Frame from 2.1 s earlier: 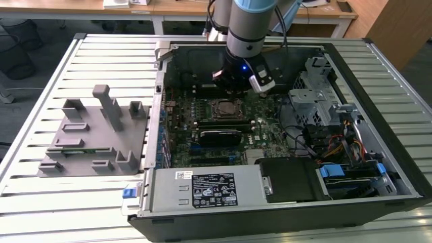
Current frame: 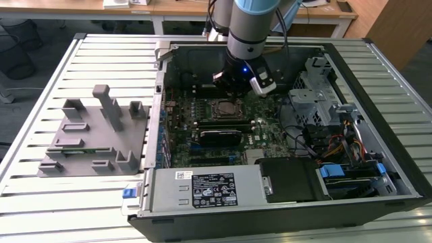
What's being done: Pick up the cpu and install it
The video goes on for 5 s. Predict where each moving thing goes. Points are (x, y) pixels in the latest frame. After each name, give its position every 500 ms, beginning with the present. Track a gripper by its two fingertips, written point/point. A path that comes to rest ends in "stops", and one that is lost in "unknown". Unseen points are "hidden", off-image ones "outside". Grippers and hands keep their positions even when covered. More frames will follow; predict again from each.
gripper: (232, 101)/(232, 101) (232, 101)/(232, 101) (233, 99)/(232, 99) (233, 99)/(233, 99) (233, 102)/(233, 102) (234, 100)/(234, 100) (235, 99)/(234, 99) (235, 104)/(235, 104) (236, 109)/(236, 109) (236, 112)/(236, 112) (232, 113)/(231, 113)

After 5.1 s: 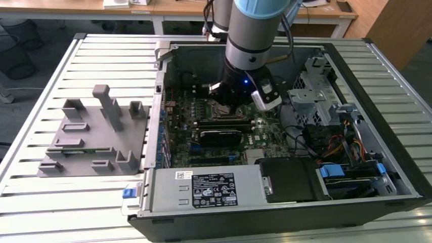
gripper: (231, 113)/(230, 113) (226, 114)/(226, 114) (224, 116)/(223, 116) (223, 118)/(223, 118) (222, 119)/(222, 119) (222, 119)/(222, 119) (220, 119)/(220, 119) (218, 119)/(218, 119) (217, 120)/(217, 120) stops

